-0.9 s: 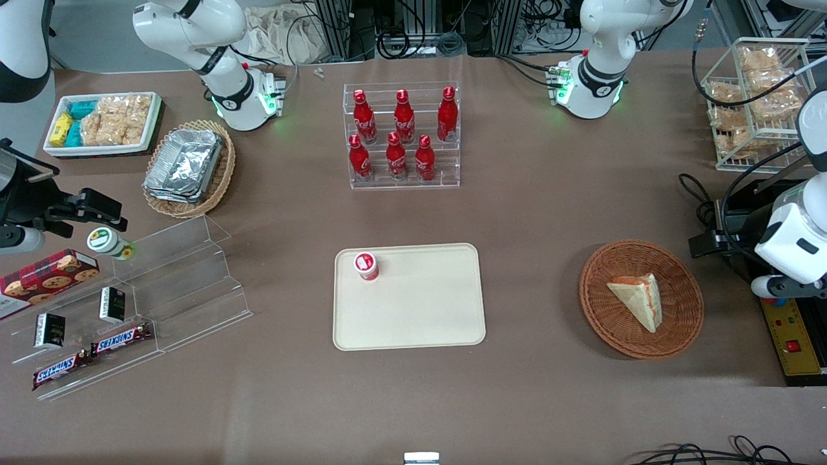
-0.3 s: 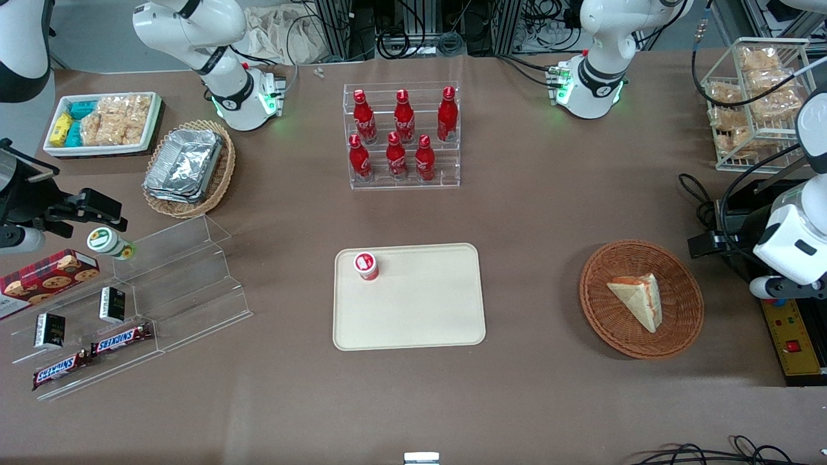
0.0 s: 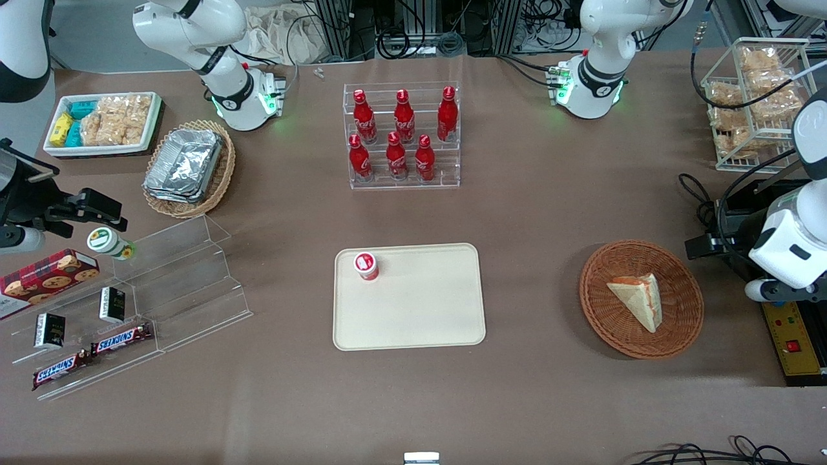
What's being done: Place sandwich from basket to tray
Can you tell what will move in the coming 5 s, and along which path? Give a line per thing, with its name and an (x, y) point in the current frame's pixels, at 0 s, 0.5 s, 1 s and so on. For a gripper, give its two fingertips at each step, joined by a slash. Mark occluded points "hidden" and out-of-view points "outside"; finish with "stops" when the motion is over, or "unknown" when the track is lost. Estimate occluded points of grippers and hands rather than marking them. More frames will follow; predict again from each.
triangular sandwich: (638, 298) (638, 298) (638, 298) (638, 298) (638, 298) (638, 298) (644, 294) (594, 282) (529, 284) (463, 288) (460, 289)
gripper: (689, 257)/(740, 254) (668, 269)/(714, 266) (648, 285)/(688, 278) (641, 296)/(673, 279) (633, 300)/(663, 282) (633, 297)/(655, 282) (644, 288)/(652, 283) (600, 270)/(607, 268) (512, 273)/(518, 273) (466, 274)/(472, 274) (463, 277)/(469, 278)

